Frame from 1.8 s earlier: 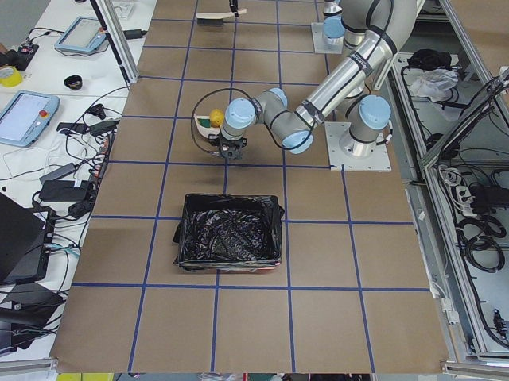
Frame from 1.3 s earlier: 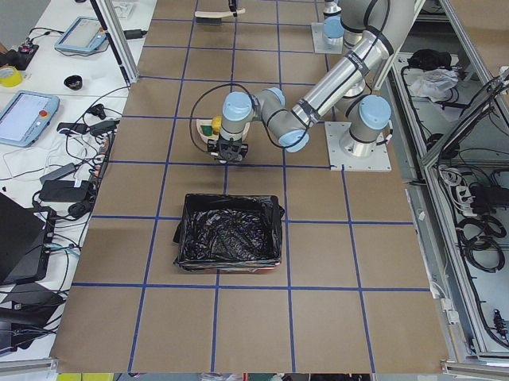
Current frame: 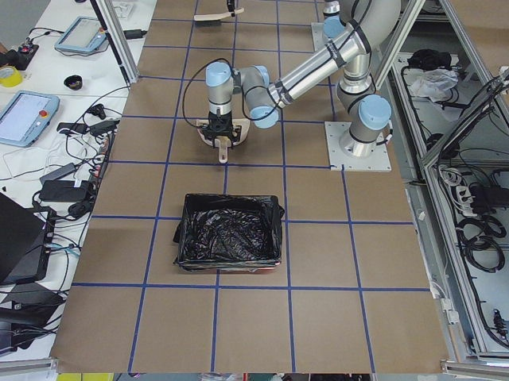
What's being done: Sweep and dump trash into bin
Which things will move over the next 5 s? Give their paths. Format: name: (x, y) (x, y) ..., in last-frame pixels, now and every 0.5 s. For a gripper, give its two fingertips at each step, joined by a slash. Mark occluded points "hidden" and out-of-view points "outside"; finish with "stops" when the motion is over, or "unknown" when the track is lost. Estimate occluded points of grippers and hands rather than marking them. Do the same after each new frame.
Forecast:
beige dustpan: (224, 133) (223, 133) (223, 133) (223, 131) (222, 129) (229, 135) (238, 142) (247, 150) (254, 177) (260, 212) (267, 247)
yellow croissant: hidden hidden (230, 127) (230, 124) (231, 123) (239, 129) (248, 139) (257, 148) (265, 175) (274, 209) (282, 243)
robot's left gripper: (232, 148)/(215, 147) (229, 150)/(213, 149) (229, 153)/(214, 154) (225, 153)/(218, 153) (224, 151)/(216, 151) (220, 145)/(212, 145) (222, 152)/(214, 151) (235, 174)/(226, 173) (259, 216)/(248, 214) (268, 260)/(257, 258) (270, 290)/(258, 289)
robot's right gripper: (233, 18)/(233, 13) (227, 12)/(227, 6) (224, 4)/outside outside outside outside outside outside outside outside outside

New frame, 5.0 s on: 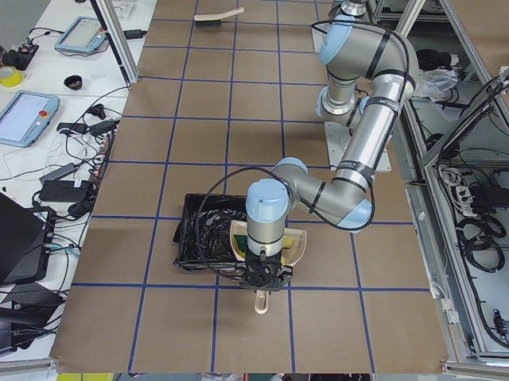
beige dustpan: (267, 249) (255, 251) (243, 253) (237, 258) (233, 264) (230, 271) (224, 266) (218, 258) (213, 245) (224, 228) (235, 210)
yellow-green sponge: (243, 243) (230, 245) (217, 247) hidden hidden hidden hidden hidden (203, 234) stops
orange-yellow oval food: hidden hidden hidden hidden hidden (230, 237) (234, 225) (237, 216) stops
yellow croissant: (282, 245) (271, 248) (260, 250) (253, 251) (248, 253) (244, 255) (243, 247) (242, 240) stops
robot's left gripper: (270, 291)/(258, 290) (264, 301)/(252, 301) (246, 299)/(234, 298) (226, 300)/(213, 299) (225, 305)/(212, 304) (227, 302)/(214, 302) (221, 291)/(208, 291) (208, 275)/(196, 275) (203, 260)/(190, 260) (205, 257)/(192, 257) (211, 233)/(199, 232)

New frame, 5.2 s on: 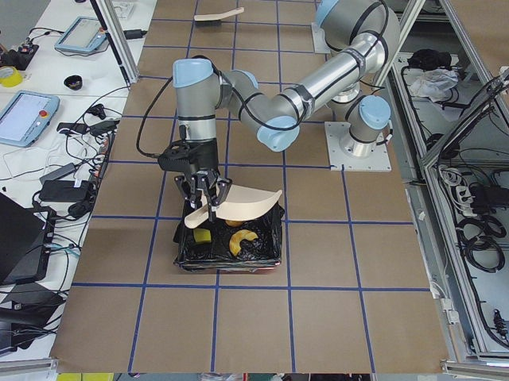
beige dustpan: (239, 204) (225, 169) (212, 133) (197, 126) (186, 127) (180, 123) (191, 122) (202, 121) stops
robot's left gripper: (212, 220)/(201, 218) (201, 172)/(193, 169) (192, 151)/(184, 147) (184, 149)/(175, 148) (183, 149)/(175, 149) (178, 144)/(170, 145) (183, 141)/(176, 141) (197, 140)/(190, 141) (193, 143)/(185, 143) (195, 145)/(187, 145) (199, 145)/(192, 145)

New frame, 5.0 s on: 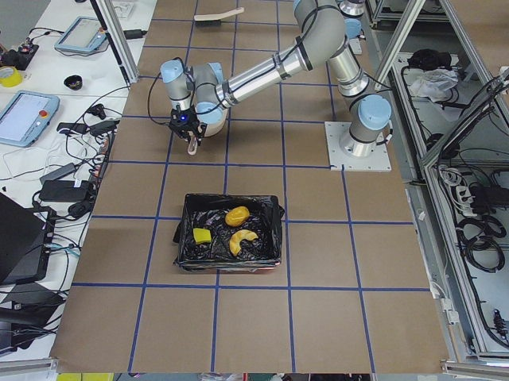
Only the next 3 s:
robot's left gripper: (199, 145)/(192, 145) (200, 144)/(186, 144) (198, 138)/(176, 137) (193, 113)/(167, 110) (210, 90)/(188, 81) (214, 82)/(207, 68) (220, 71)/(220, 56)

